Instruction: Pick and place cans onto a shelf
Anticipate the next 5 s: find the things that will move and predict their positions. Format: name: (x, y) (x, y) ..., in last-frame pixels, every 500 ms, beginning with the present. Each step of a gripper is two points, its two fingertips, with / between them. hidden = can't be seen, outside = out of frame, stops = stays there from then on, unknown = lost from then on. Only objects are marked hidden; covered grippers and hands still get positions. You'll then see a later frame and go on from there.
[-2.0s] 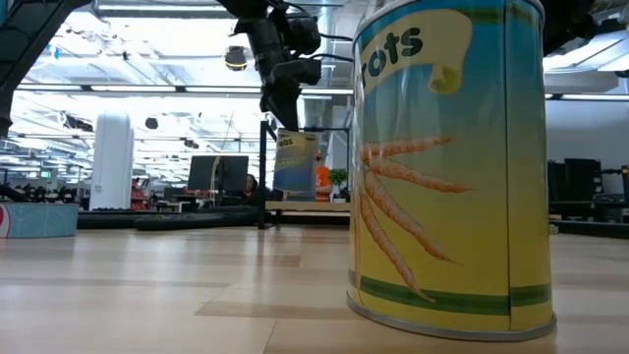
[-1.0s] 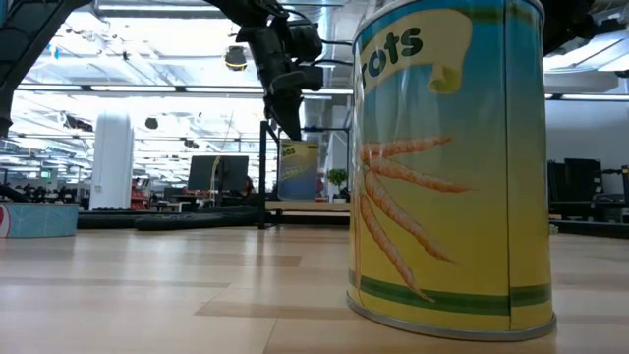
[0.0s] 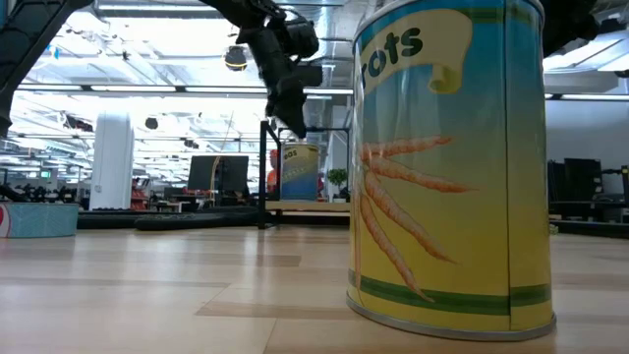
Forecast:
short light blue fish can: (33, 220) (33, 220) (33, 220) (33, 220) (33, 220) (33, 220) (33, 220) hidden hidden hidden (332, 224)
robot's left gripper: (303, 135)/(305, 134) (260, 89)/(260, 79) (166, 63)/(158, 51) outside outside outside outside outside (171, 191)/(171, 191) (149, 234)/(149, 234) (287, 208)/(287, 208)
robot's right gripper: (503, 93)/(508, 94) (504, 94)/(508, 95) (486, 94)/(483, 100) (497, 150)/(493, 153) (476, 144)/(475, 147) (480, 144)/(478, 148) (481, 144)/(479, 148) (470, 147)/(469, 150) (466, 147)/(466, 151) (478, 149)/(477, 152) (487, 152)/(486, 155)

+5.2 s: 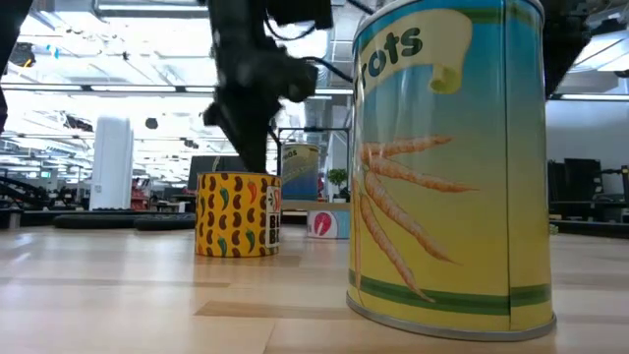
tall teal and yellow carrots can: (450, 164) (450, 164) (450, 164) (450, 164) (450, 164) (450, 164) (450, 164) (450, 164) (450, 164) (445, 158) (417, 127)
orange chili beans can: (238, 214) (238, 214) (366, 215) stops
robot's left gripper: (260, 180)/(260, 180) (165, 190)/(165, 190) (313, 144)/(313, 144) (104, 104)/(104, 104) outside outside outside (36, 13)/(36, 13) (55, 18)/(55, 18) (55, 25)/(55, 25) (60, 32)/(60, 32)
robot's right gripper: (512, 157)/(509, 160) (563, 163)/(558, 165) (576, 162)/(570, 164) (536, 66)/(524, 83) outside outside (403, 25)/(406, 42) (398, 6)/(400, 41) (414, 85)/(415, 125) (419, 127)/(419, 159) (421, 143)/(423, 162)

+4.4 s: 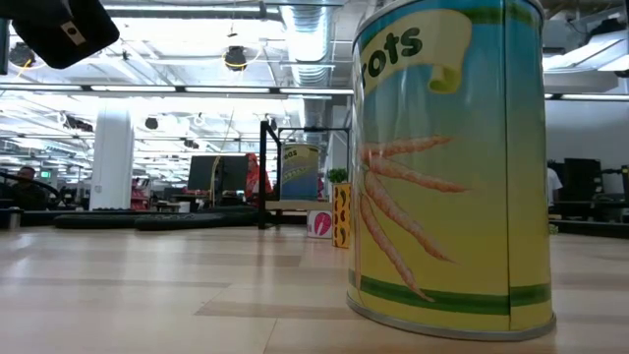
tall teal and yellow carrots can: (450, 164) (422, 133) (394, 103) (367, 72) (360, 132) (355, 161) (352, 169) (349, 177) stops
robot's left gripper: (56, 21)/(56, 21) (59, 31)/(59, 31) (67, 56)/(67, 56) (80, 75)/(80, 75) (138, 82)/(138, 82) (183, 97)/(183, 97) (191, 97)/(191, 97) stops
robot's right gripper: (413, 104)/(414, 142) (419, 140)/(422, 168) (432, 86)/(432, 87) (383, 57)/(383, 57) (368, 127)/(368, 127) (360, 146)/(360, 146) (358, 156)/(358, 156) (354, 153)/(356, 154) (354, 150)/(358, 151) (365, 127)/(367, 129) (362, 160)/(362, 161)

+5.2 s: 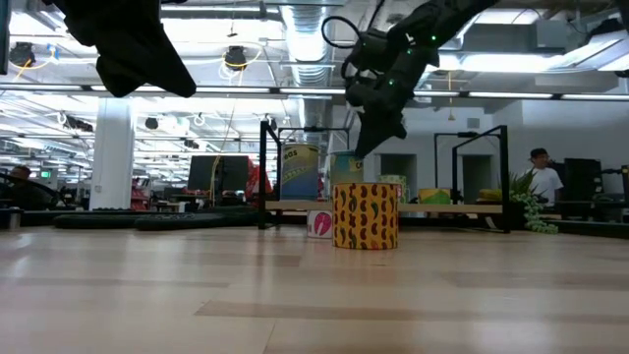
orange chili beans can: (366, 215) (366, 215) (366, 215) (366, 215) (365, 215) (365, 215) (364, 215) (355, 184) (341, 133) (371, 169) (390, 185)
robot's right gripper: (355, 160)/(355, 160) (352, 161)/(353, 161) (354, 160)/(355, 160) (354, 126)/(355, 127) (360, 156)/(361, 158) (351, 191)/(355, 196) (359, 218)/(363, 221) (369, 216)/(369, 216) (344, 131)/(344, 132) (372, 161)/(372, 161) (398, 184)/(398, 184)

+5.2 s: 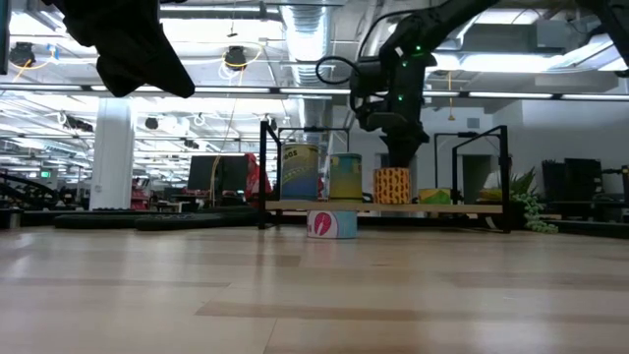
orange chili beans can: (391, 186) (393, 186) (406, 187) (406, 187) (406, 187) (404, 187) (402, 187) stops
robot's left gripper: (192, 95)/(192, 95) (192, 95)/(192, 95) (192, 95)/(192, 95) (192, 95)/(192, 95) (192, 95)/(192, 95) (192, 95)/(192, 95) (192, 95)/(192, 95) (192, 95)/(192, 95) (192, 95)/(192, 95) (191, 96)/(191, 96) (152, 91)/(152, 91)
robot's right gripper: (399, 185)/(400, 185) (403, 186)/(406, 185) (403, 174)/(405, 174) (422, 153)/(424, 153) (437, 179)/(440, 178) (427, 172)/(429, 172) (431, 181)/(434, 181) (422, 184)/(425, 183) (428, 175)/(432, 175) (364, 131)/(365, 134) (314, 174)/(317, 177)

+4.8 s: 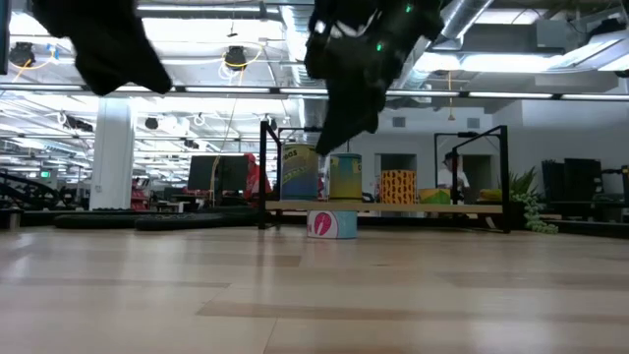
short light blue fish can: (332, 224) (332, 224) (331, 224) (353, 205) (418, 151) (463, 135) (452, 177) (445, 195) stops
robot's left gripper: (171, 91)/(171, 91) (151, 91)/(151, 91) (151, 92)/(151, 92) (151, 92)/(151, 92) (151, 92)/(151, 92) (165, 91)/(165, 91) (178, 96)/(178, 96) stops
robot's right gripper: (315, 159)/(317, 161) (313, 173)/(316, 179) (323, 222)/(325, 223) (342, 231)/(343, 230) (423, 136)/(423, 136) (462, 142)/(462, 142) (443, 177)/(443, 177) (436, 196)/(437, 196) (439, 194)/(441, 193) (436, 171)/(438, 171) (430, 58)/(433, 66)

